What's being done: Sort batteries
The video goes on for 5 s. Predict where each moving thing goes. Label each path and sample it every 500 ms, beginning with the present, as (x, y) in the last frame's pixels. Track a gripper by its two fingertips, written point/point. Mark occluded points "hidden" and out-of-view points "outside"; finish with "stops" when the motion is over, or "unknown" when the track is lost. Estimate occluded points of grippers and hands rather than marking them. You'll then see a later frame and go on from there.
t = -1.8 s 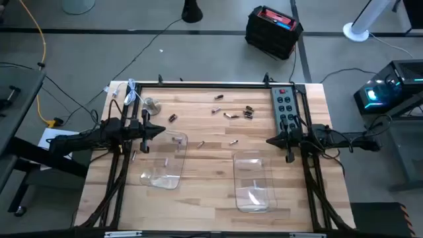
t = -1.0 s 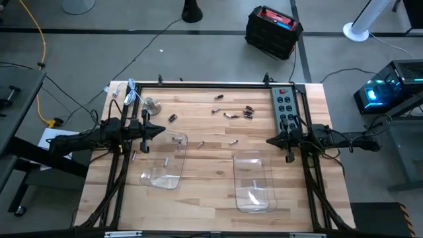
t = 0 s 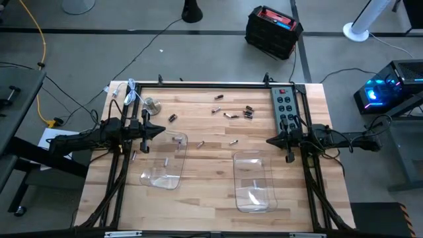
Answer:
clear plastic container: (254, 182) (254, 182) (254, 182) (254, 182) (254, 182) (254, 182) (254, 182) (263, 178) (272, 173) (278, 173) (281, 174)
small white battery: (254, 184) (254, 184) (254, 184) (254, 184) (254, 184) (254, 184) (254, 184) (263, 180) (271, 175) (276, 174) (278, 174)
robot's left gripper: (165, 129)/(165, 129) (163, 123)/(163, 123) (164, 98)/(164, 98) (191, 92)/(191, 92) (188, 97)/(188, 97) (193, 121)/(194, 123) (191, 120)/(192, 127) (187, 119)/(189, 125) stops
robot's right gripper: (266, 141)/(266, 141) (266, 141)/(266, 141) (266, 141)/(266, 141) (275, 126)/(275, 126) (276, 103)/(276, 103) (239, 115)/(240, 114) (234, 142)/(234, 134) (233, 148)/(232, 141) (233, 146)/(233, 139) (230, 144)/(229, 136) (235, 147)/(235, 140)

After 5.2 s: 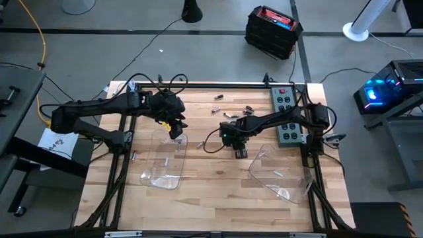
clear plastic container: (165, 160) (165, 160) (165, 160) (165, 160) (165, 160) (165, 160) (176, 156) (200, 154) (211, 160) (213, 162) (213, 163)
silver and black battery: (200, 144) (200, 144) (200, 144) (200, 144) (200, 144) (200, 144) (200, 144) hidden hidden (186, 89) (186, 89)
small white battery: (166, 162) (166, 162) (166, 162) (166, 162) (166, 162) (166, 162) (177, 156) (202, 152) (214, 160) (215, 163) (216, 165)
robot's left gripper: (185, 119)/(187, 126) (175, 105)/(179, 111) (178, 102)/(181, 109) (172, 106)/(176, 113) (156, 130)/(161, 135) (164, 140)/(168, 144) (198, 143)/(198, 143) (235, 134)/(235, 134) (187, 117)/(187, 117) (145, 145)/(145, 145) (148, 164)/(150, 167)
robot's right gripper: (236, 146)/(235, 143) (237, 131)/(237, 130) (269, 168)/(270, 168) (264, 168)/(266, 161) (222, 131)/(223, 126) (201, 133)/(201, 130) (222, 106)/(223, 103) (233, 98)/(234, 95) (235, 98)/(236, 94) (233, 97)/(235, 94) (231, 99)/(232, 95)

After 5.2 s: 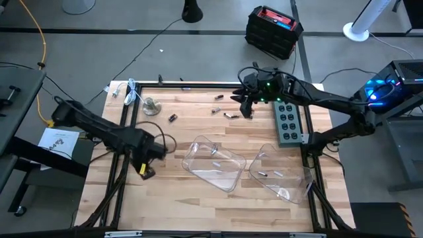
dark battery: (172, 117) (172, 117) (172, 117) (172, 117) hidden hidden hidden hidden (163, 110) stops
robot's left gripper: (138, 171)/(140, 174) (137, 154)/(137, 157) (135, 156)/(135, 156) (135, 156)/(135, 156) (138, 145)/(138, 145) (135, 145)/(135, 145) (143, 151)/(143, 151) (136, 155)/(136, 155) (130, 169)/(130, 169) (137, 157)/(137, 157) (139, 148)/(139, 148)
robot's right gripper: (231, 97)/(233, 93) (230, 91)/(232, 88) (230, 93)/(231, 90) (229, 96)/(230, 92) (229, 96)/(230, 92) (228, 99)/(229, 96) (228, 103)/(230, 99) (228, 102)/(229, 99) (225, 103)/(227, 100) stops

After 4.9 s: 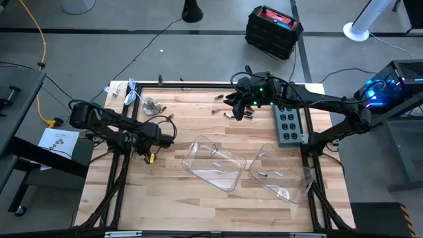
silver and black battery: (132, 155) (132, 155) hidden hidden hidden hidden hidden hidden hidden (182, 181) hidden
robot's left gripper: (138, 150)/(138, 150) (145, 145)/(145, 145) (140, 160)/(140, 160) (135, 163)/(135, 163) (129, 162)/(129, 162) (128, 153)/(128, 153) (132, 156)/(132, 156) (150, 162)/(150, 162) (164, 149)/(165, 149) (181, 192)/(184, 196) (195, 188)/(198, 195)
robot's right gripper: (224, 101)/(226, 98) (224, 101)/(226, 98) (224, 100)/(226, 97) (225, 99)/(227, 95) (226, 94)/(229, 91) (226, 93)/(229, 90) (226, 93)/(229, 90) (226, 93)/(229, 90) (225, 90)/(227, 88) (229, 111)/(230, 108) (230, 140)/(230, 137)

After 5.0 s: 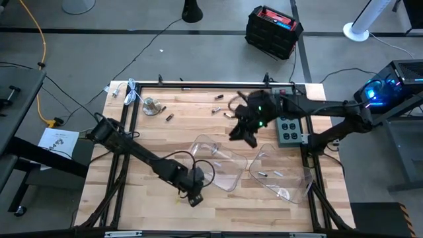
silver and black battery: hidden (204, 199) (210, 202) (212, 204) hidden hidden hidden hidden hidden hidden hidden
robot's left gripper: (195, 188)/(198, 195) (194, 195)/(196, 202) (199, 200)/(202, 207) (210, 204)/(213, 211) (218, 199)/(221, 206) (210, 198)/(214, 204) (211, 197)/(215, 203) (209, 197)/(214, 202) (209, 202)/(210, 203) (210, 177)/(211, 179) (228, 156)/(229, 158)
robot's right gripper: (230, 140)/(230, 137) (230, 158)/(230, 154) (247, 211)/(246, 206) (254, 230)/(252, 224) (262, 221)/(261, 215) (262, 219)/(261, 213) (261, 218)/(260, 212) (260, 217)/(259, 211) (260, 217)/(259, 211) (258, 207)/(258, 201) (248, 180)/(249, 175)

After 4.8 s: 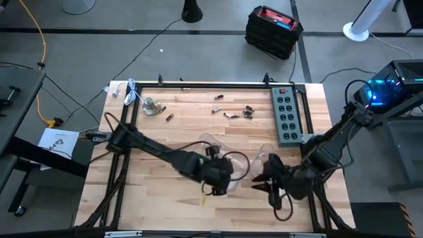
robot's left gripper: (227, 166)/(227, 169) (228, 155)/(229, 161) (211, 132)/(214, 138) (205, 97)/(208, 101) (211, 101)/(213, 105) (213, 104)/(215, 108) (210, 110)/(211, 114) (212, 92)/(212, 93) (215, 104)/(214, 109) (210, 108)/(209, 113) (207, 106)/(206, 106)
robot's right gripper: (252, 186)/(252, 181) (245, 173)/(246, 168) (251, 140)/(251, 135) (229, 106)/(230, 104) (229, 92)/(230, 90) (241, 88)/(243, 85) (241, 89)/(242, 87) (238, 93)/(240, 90) stops

